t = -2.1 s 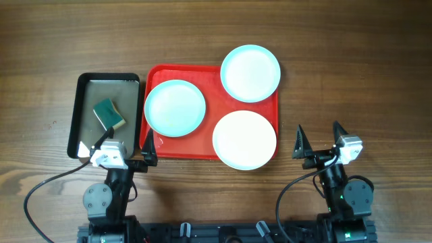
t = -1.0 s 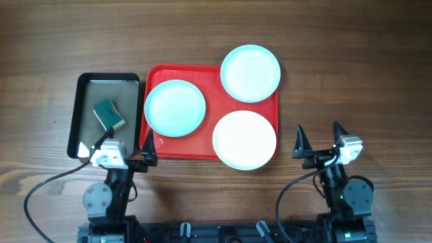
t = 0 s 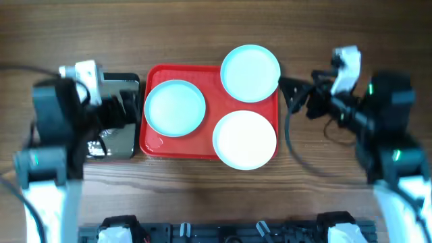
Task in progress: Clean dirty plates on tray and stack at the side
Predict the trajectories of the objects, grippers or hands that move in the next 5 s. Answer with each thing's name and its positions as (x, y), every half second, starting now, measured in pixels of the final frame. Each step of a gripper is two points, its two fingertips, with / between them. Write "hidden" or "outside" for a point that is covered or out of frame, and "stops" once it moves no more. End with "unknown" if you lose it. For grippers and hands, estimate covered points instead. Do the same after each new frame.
green and yellow sponge: hidden (109, 117) (109, 117) (109, 117) (112, 119) (112, 107) (146, 106) (165, 104) (177, 101) (173, 115) (165, 108)
robot's left gripper: (97, 99)/(136, 94) (114, 94)/(146, 86) (85, 95)/(116, 77) (94, 102)/(112, 91) (107, 116)/(112, 112) (114, 107)/(114, 107) (152, 94)/(152, 94) (172, 112)/(172, 112) (168, 94)/(168, 94) (197, 112)/(197, 112) (162, 100)/(162, 100)
robot's right gripper: (280, 79)/(311, 73) (230, 86)/(248, 81) (201, 98)/(208, 96) (203, 103)/(204, 103) (203, 103)/(204, 103) (203, 103)/(203, 103) (204, 104)/(204, 104) (204, 104)/(205, 104) (206, 100)/(206, 100) (206, 103)/(206, 103) (203, 105)/(204, 105)

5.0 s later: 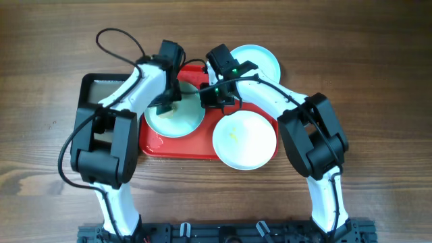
green and yellow sponge: (165, 108) (144, 82) (141, 80) (142, 80) (143, 80) (144, 81) (147, 81) stops
pale green plate: (175, 109) (187, 100) (197, 78) (217, 68) (250, 68) (282, 68) (308, 88) (323, 101) stops
white plate: (244, 140) (244, 140) (244, 140) (244, 140) (244, 140) (244, 140) (244, 140) (244, 140) (244, 140) (244, 140) (233, 134)
robot's left gripper: (162, 100)/(162, 100) (143, 70)/(143, 70) (139, 70)/(139, 70) (139, 70)/(139, 70) (139, 70)/(139, 70) (142, 72)/(142, 72) (147, 71)/(147, 71) stops
robot's right gripper: (203, 105)/(204, 105) (216, 98)/(216, 98) (219, 78)/(219, 78) (217, 66)/(217, 66) (210, 90)/(210, 90) (317, 68)/(317, 68) (343, 110)/(356, 118) (269, 121)/(281, 121) (273, 132)/(279, 132) (271, 125)/(278, 124) (266, 121)/(275, 120)

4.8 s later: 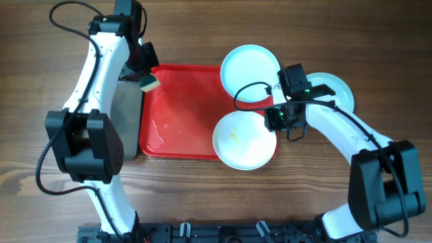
green and yellow sponge: (149, 82) (149, 82) (153, 85) (161, 95) (170, 104) (178, 112) (185, 117) (192, 121) (192, 108) (202, 128) hidden
white plate: (244, 140) (216, 125) (197, 115) (193, 112) (188, 110) (185, 110) (185, 113) (184, 117) (187, 112) (187, 114) (188, 107)
robot's left gripper: (146, 72)/(147, 72) (146, 72)/(147, 72) (146, 72)/(147, 72) (162, 80)/(162, 80) (186, 112)/(187, 112) (162, 110)/(162, 109) (201, 94)/(201, 94) (182, 119)/(182, 119) (168, 97)/(168, 97) (211, 114)/(211, 114) (154, 64)/(155, 64)
robot's right gripper: (267, 124)/(275, 123) (270, 132)/(270, 132) (224, 103)/(224, 103) (218, 109)/(219, 109) (215, 110)/(215, 110) (211, 110)/(211, 110) (214, 108)/(214, 108) (213, 110)/(213, 110) (215, 108)/(215, 108) (219, 105)/(219, 105) (214, 110)/(214, 110)

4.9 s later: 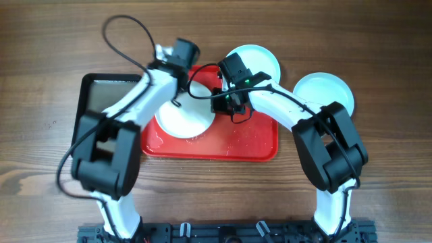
white plate: (185, 110) (199, 97) (213, 84) (220, 76) (229, 89) (292, 100) (327, 101) (324, 100) stops
robot's left gripper: (163, 82)/(163, 82) (148, 75)/(148, 75) stops
robot's right gripper: (215, 109)/(215, 109) (230, 99)/(230, 99) (239, 83)/(240, 83) (233, 75)/(233, 75) (232, 100)/(232, 100) (357, 91)/(358, 91) (342, 106)/(354, 115) (293, 85)/(309, 90) (261, 90)/(270, 92) (262, 106)/(269, 107) (231, 104)/(241, 104)

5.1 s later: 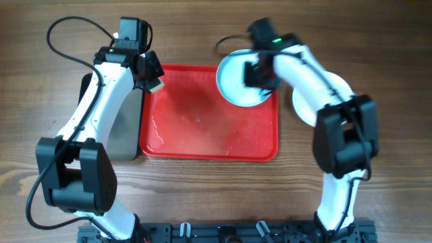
green and yellow sponge: (155, 84) (155, 84) (155, 84) (172, 101) (190, 118) (199, 123) (201, 122) (201, 118) (199, 113) (174, 103) (192, 107)
light blue plate: (246, 78) (246, 76) (209, 97) (201, 103) (193, 109) (189, 112) (187, 112) (185, 112) (183, 111) stops
robot's left gripper: (149, 73)/(149, 73) (149, 73)/(149, 73) (149, 73)/(149, 73) (165, 89)/(165, 89) (184, 112)/(185, 112) (183, 88)/(183, 88) (191, 122)/(191, 122) (183, 95)/(183, 95) (190, 123)/(191, 123) (172, 96)/(172, 96) (198, 120)/(198, 120)
robot's right gripper: (251, 82)/(262, 84) (266, 63)/(272, 63) (239, 91)/(240, 91) (217, 105)/(217, 105) (216, 106)/(216, 106) (217, 105)/(217, 105) (217, 106)/(217, 106) (213, 106)/(213, 106) (211, 109)/(211, 109) stops

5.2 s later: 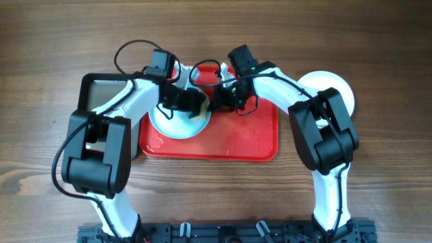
green and yellow sponge: (199, 109) (160, 85) (155, 83) (159, 86) (163, 90) (163, 90) (165, 94) (177, 99) (190, 101) (182, 96) (171, 87)
light blue plate: (180, 111) (198, 108) (204, 107) (204, 107) (205, 108) (192, 121) (196, 109) (202, 97) (203, 96) (199, 98) (195, 100)
robot's left gripper: (199, 105)/(200, 105) (151, 68)/(151, 68) (157, 71)/(157, 71) (162, 80)/(162, 80) (162, 80)/(162, 80) (162, 80)/(162, 80) (162, 80)/(162, 80) (181, 90)/(181, 90) (182, 87)/(182, 87) (205, 109)/(205, 109) (174, 92)/(174, 92)
robot's right gripper: (210, 110)/(210, 110) (220, 113)/(221, 113) (254, 81)/(254, 81) (245, 75)/(245, 75) (231, 86)/(232, 86) (209, 103)/(220, 101) (214, 106)/(214, 106) (233, 99)/(233, 99) (232, 98)/(232, 98) (232, 99)/(232, 99) (227, 100)/(227, 100)

